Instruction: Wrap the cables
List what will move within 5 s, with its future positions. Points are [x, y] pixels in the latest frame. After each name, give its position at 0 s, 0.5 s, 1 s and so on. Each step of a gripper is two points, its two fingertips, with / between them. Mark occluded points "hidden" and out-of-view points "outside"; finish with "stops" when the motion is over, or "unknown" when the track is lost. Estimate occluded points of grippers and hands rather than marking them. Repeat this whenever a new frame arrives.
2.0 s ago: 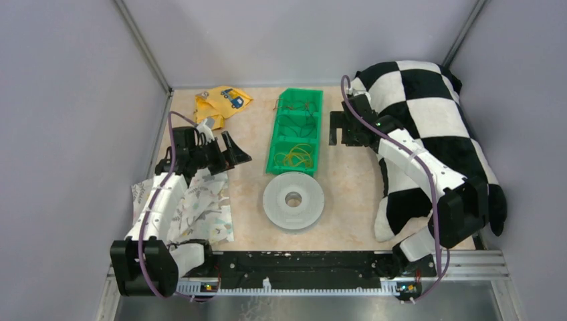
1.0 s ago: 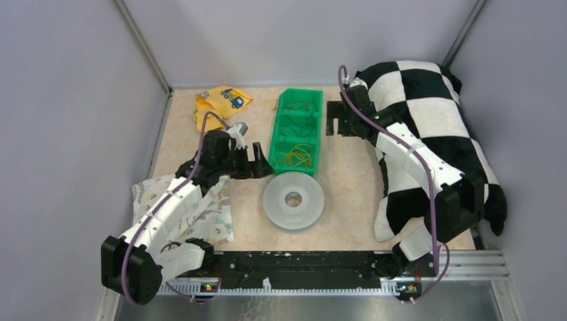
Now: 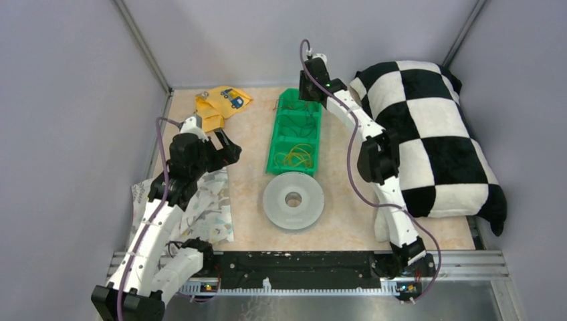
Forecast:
red cable: [295, 107] [295, 107] [295, 107] [320, 60] [353, 84] [342, 127] [341, 122] [344, 116] [344, 119] [345, 125] [353, 128]
robot's left gripper: [217, 155]/[240, 147] [222, 163]/[244, 154] [230, 164]/[250, 156] [248, 151]/[266, 144] [265, 136]/[281, 135] [287, 161]/[297, 162] [292, 156]/[304, 162] [296, 152]/[308, 170] [310, 152]/[323, 172] [322, 154]/[324, 156] [323, 156]/[323, 156]
robot's right gripper: [302, 95]/[310, 95] [304, 103]/[309, 103] [305, 99]/[305, 99] [322, 20]/[322, 20] [357, 33]/[357, 33] [343, 82]/[343, 82] [347, 63]/[347, 63] [351, 54]/[351, 54] [351, 55]/[351, 55] [354, 61]/[354, 61] [369, 60]/[369, 60]

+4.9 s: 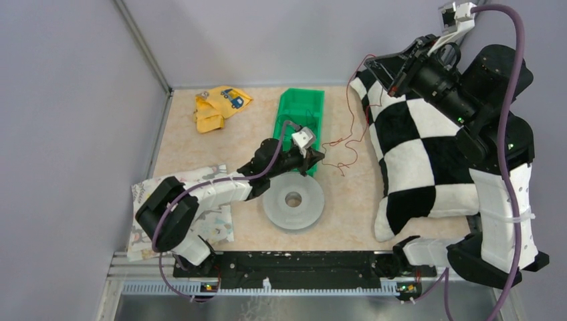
red cable: [353, 126] [353, 134] [347, 155] [346, 178] [339, 194] [336, 195] [334, 191] [334, 183] [334, 177] stops
robot's left gripper: [324, 155]/[324, 155] [313, 149]/[313, 149] [302, 150]/[302, 150] [302, 168]/[302, 168] [305, 157]/[305, 157] [302, 159]/[302, 159] [303, 157]/[303, 158] [280, 138]/[302, 154] [269, 134]/[285, 131] [291, 142]/[301, 138] [303, 143]/[304, 142]
robot's right gripper: [366, 60]/[366, 60] [369, 77]/[369, 77] [361, 133]/[361, 133] [351, 149]/[370, 145] [324, 145]/[341, 131] [316, 150]/[323, 142] [321, 144]/[321, 144] [335, 125]/[335, 125] stops

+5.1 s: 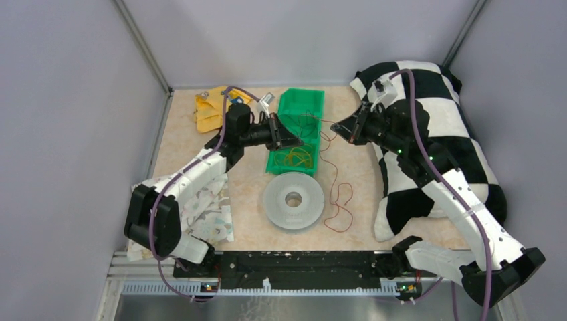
red cable: [334, 177] [313, 175] [309, 162] [309, 160] [313, 160] [323, 161] [328, 165] [338, 174] stops
robot's left gripper: [302, 142]/[302, 142] [277, 103]/[277, 103] [277, 85]/[277, 85] [280, 85]/[280, 85] [261, 80]/[261, 80] [225, 95]/[225, 95] [229, 101]/[229, 101] [309, 123]/[309, 123] [321, 118]/[321, 118] [322, 117]/[322, 117] [321, 122]/[321, 122]
robot's right gripper: [333, 126]/[333, 126] [339, 154]/[359, 155] [309, 165]/[324, 152] [291, 160]/[306, 148] [348, 153]/[348, 153] [364, 168]/[364, 168] [364, 172]/[364, 172] [349, 162]/[367, 158] [327, 147]/[340, 138] [321, 142]/[327, 137] [321, 135]/[325, 132]

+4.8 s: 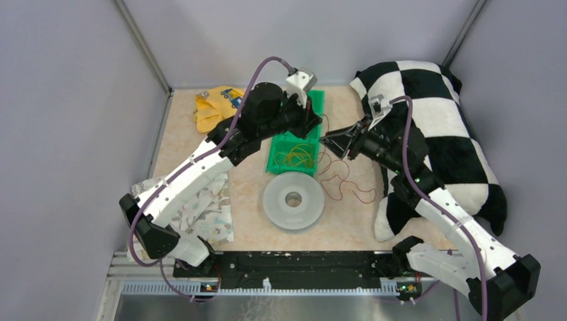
grey spool: [293, 201] [293, 201] [293, 201] [293, 201] [293, 201] [293, 201] [296, 201] [289, 188] [276, 146] [290, 125] [288, 119]
red cable: [341, 174] [340, 174] [348, 173] [353, 175] [352, 177] [351, 177] [351, 178] [352, 177] [354, 176] stops
yellow cable: [295, 157] [295, 157] [295, 157] [295, 157] [295, 157] [295, 157] [295, 157] [296, 151] [293, 142] stops
dark green cable: hidden hidden [298, 127] [298, 127] [298, 127] [298, 127] [298, 127] [299, 120] [301, 113] hidden [301, 113]
robot's left gripper: [322, 119]/[322, 119] [322, 121]/[322, 121] [287, 107]/[310, 119] [252, 176]/[274, 173] [258, 204]/[273, 195] [265, 203]/[276, 197] [271, 200]/[275, 197] [271, 180]/[271, 180] [258, 131]/[258, 131] [282, 114]/[282, 114] [291, 121]/[291, 121]
robot's right gripper: [320, 137]/[325, 134] [325, 129]/[325, 128] [351, 131]/[351, 131] [361, 148]/[361, 148] [357, 153]/[357, 153] [351, 154]/[351, 154] [349, 155]/[349, 155] [358, 153]/[358, 153] [364, 152]/[364, 152] [363, 149]/[363, 149] [369, 134]/[369, 134]

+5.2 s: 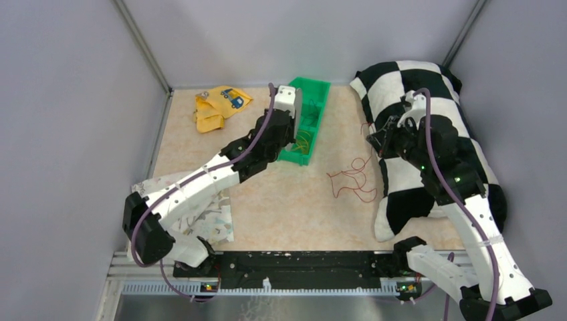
grey spool: [285, 120] [299, 141] [305, 151] [307, 166] [298, 172] [299, 179] [299, 178] [302, 177] [301, 176] [300, 177] [297, 178]
robot's left gripper: [290, 120]/[290, 120] [294, 142]/[294, 142] [298, 136]/[298, 136] [310, 169]/[310, 169] [295, 172]/[295, 172] [297, 179]/[297, 179] [297, 171]/[300, 178] [299, 158]/[306, 175] [298, 145]/[311, 167] [284, 142]/[300, 161] [277, 154]/[292, 171]
robot's right gripper: [369, 136]/[369, 136] [365, 135]/[365, 135] [371, 135]/[371, 135] [375, 151]/[375, 151] [372, 156]/[372, 156] [365, 156]/[365, 156] [363, 156]/[363, 156] [363, 156]/[363, 156] [355, 157]/[355, 157] [334, 159]/[334, 159] [330, 151]/[330, 151]

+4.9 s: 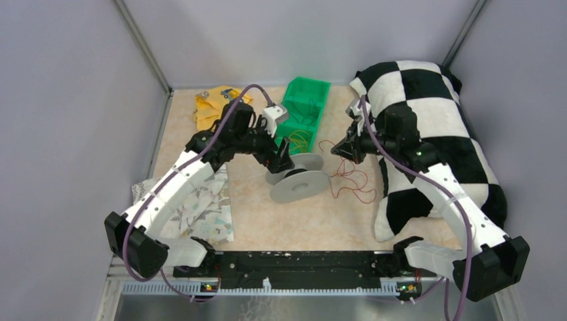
grey spool: [298, 178] [293, 179] [289, 180] [285, 181] [280, 182] [277, 183] [276, 184] [284, 182] [286, 181] [286, 190] [282, 188]
red cable: [349, 178] [346, 179] [342, 182] [339, 182] stops
robot's left gripper: [278, 148]/[294, 165] [272, 154]/[285, 173] [268, 156]/[278, 169] [274, 161]/[282, 172] [276, 162]/[283, 174] [277, 162]/[284, 173] [277, 163]/[284, 172] [279, 167]/[284, 174] [280, 165]/[284, 170] [281, 170]/[281, 170] [277, 169]/[277, 169]
robot's right gripper: [331, 151]/[331, 151] [318, 154]/[318, 154] [306, 163]/[306, 163] [297, 163]/[297, 163] [291, 161]/[291, 161] [288, 163]/[288, 163] [287, 165]/[287, 165] [286, 167]/[286, 167] [285, 166]/[285, 166] [285, 166]/[285, 166] [288, 164]/[296, 143]

